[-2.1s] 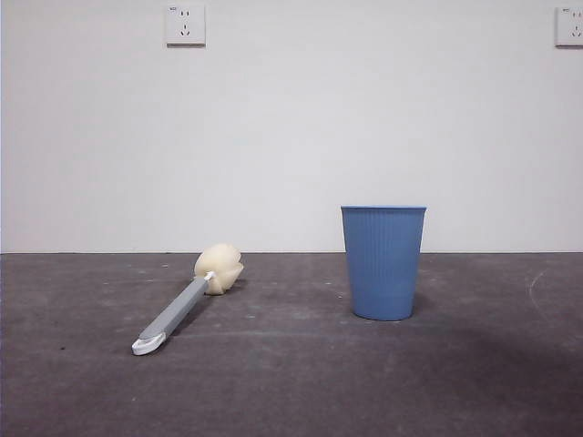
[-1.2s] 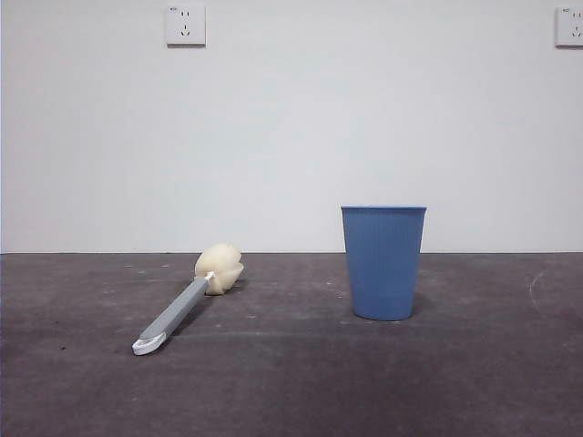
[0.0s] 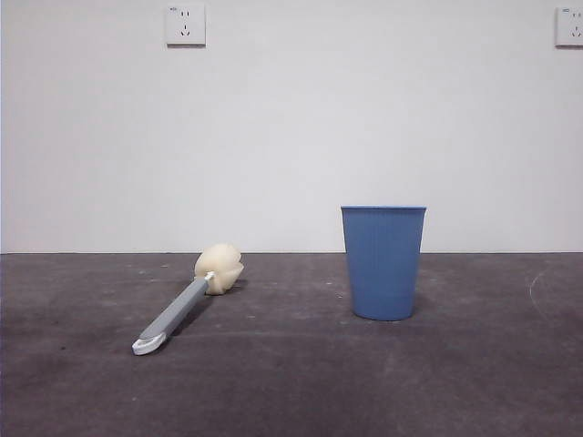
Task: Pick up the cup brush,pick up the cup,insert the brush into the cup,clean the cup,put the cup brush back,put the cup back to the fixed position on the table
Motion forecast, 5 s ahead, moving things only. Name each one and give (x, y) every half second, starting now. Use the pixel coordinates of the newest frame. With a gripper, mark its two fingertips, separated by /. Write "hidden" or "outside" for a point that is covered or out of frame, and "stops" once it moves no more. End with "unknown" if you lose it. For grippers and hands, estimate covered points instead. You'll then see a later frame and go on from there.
sponge cup brush with grey handle: (191, 295) (191, 295) (191, 295) (191, 295) (192, 295) (200, 296) (201, 295) (189, 226) (158, 125) (137, 103) (137, 104)
left gripper: outside (42, 16)/(120, 4) (92, 196)/(174, 178) (122, 314)/(210, 316) (117, 330)/(203, 337) (141, 330)/(180, 338) (146, 325)/(171, 333) (122, 250)/(147, 259) (67, 143)/(88, 150) (32, 124)/(48, 127) (32, 125)/(48, 127)
right gripper: outside outside outside outside outside outside outside outside (473, 103)/(538, 173) (411, 210)/(479, 246) (358, 265)/(424, 281)

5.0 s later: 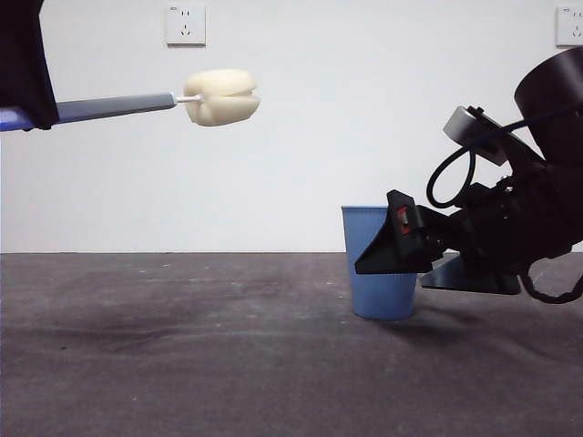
sponge cup brush with grey handle: (137, 104) (137, 105) (137, 109) (142, 129) (158, 162) (201, 177) (220, 217) (203, 225) (195, 213) (231, 226) (172, 221)
blue ribbed cup: (383, 261) (383, 261) (387, 243) (416, 221) (459, 206) (446, 190) (412, 215) (393, 242) (380, 243) (365, 238) (355, 232)
left gripper: (32, 125)/(48, 127) (32, 125)/(48, 127) (24, 128)/(40, 131) (9, 143)/(20, 148) (6, 170)/(9, 175) (47, 194)/(54, 200) (88, 232)/(96, 238) (40, 221)/(46, 227) (37, 195)/(40, 202) (78, 221)/(85, 229) (41, 219)/(45, 226)
right gripper: (356, 268)/(422, 282) (341, 275)/(402, 285) (352, 275)/(401, 280) (400, 262)/(443, 258) (483, 261)/(501, 236) (494, 240)/(479, 207) (469, 261)/(439, 220) (455, 287)/(419, 236) (441, 288)/(408, 236) (424, 286)/(395, 234) (405, 284)/(392, 238)

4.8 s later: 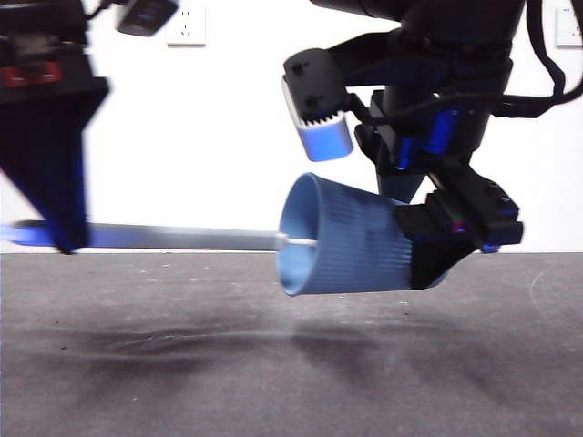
sponge cup brush with grey handle: (226, 239) (105, 198) (108, 191) (152, 263) (170, 292) stops
blue ribbed cup: (361, 236) (349, 228) (366, 61) (410, 3) (426, 0) (407, 0) (364, 63) (354, 186) (375, 228) (378, 249) (378, 258)
left gripper: (65, 245)/(71, 252) (12, 186)/(13, 193) (33, 194)/(48, 201) (92, 282)/(115, 289) (115, 323)/(139, 331) (98, 313)/(160, 316) (63, 213)/(137, 205) (20, 146)/(93, 133) (7, 140)/(80, 127) stops
right gripper: (416, 288)/(392, 234) (391, 279)/(393, 244) (354, 89)/(421, 87) outside outside outside (316, 143)/(381, 141) (331, 228)/(391, 222) (353, 267)/(409, 262) (351, 284)/(405, 281) (346, 298)/(406, 295)

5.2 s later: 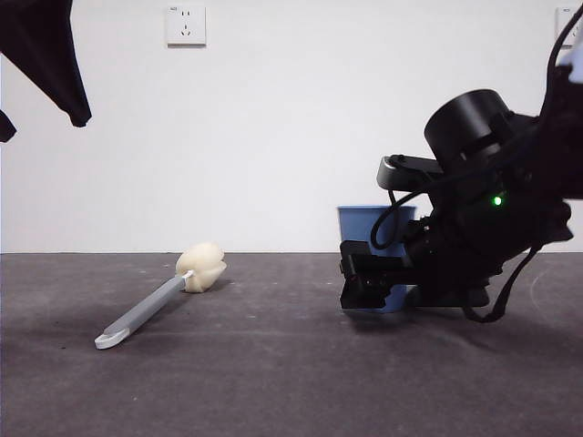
left gripper: (9, 137)/(82, 124) (2, 140)/(74, 131) (15, 155)/(72, 133) (24, 158)/(61, 136) (36, 149)/(45, 147) (46, 98)/(55, 96) (59, 33)/(67, 30) outside outside outside outside
right gripper: (343, 302)/(407, 300) (392, 268)/(472, 274) (501, 60)/(564, 69) outside (567, 3)/(568, 16) (568, 7)/(566, 12) stops

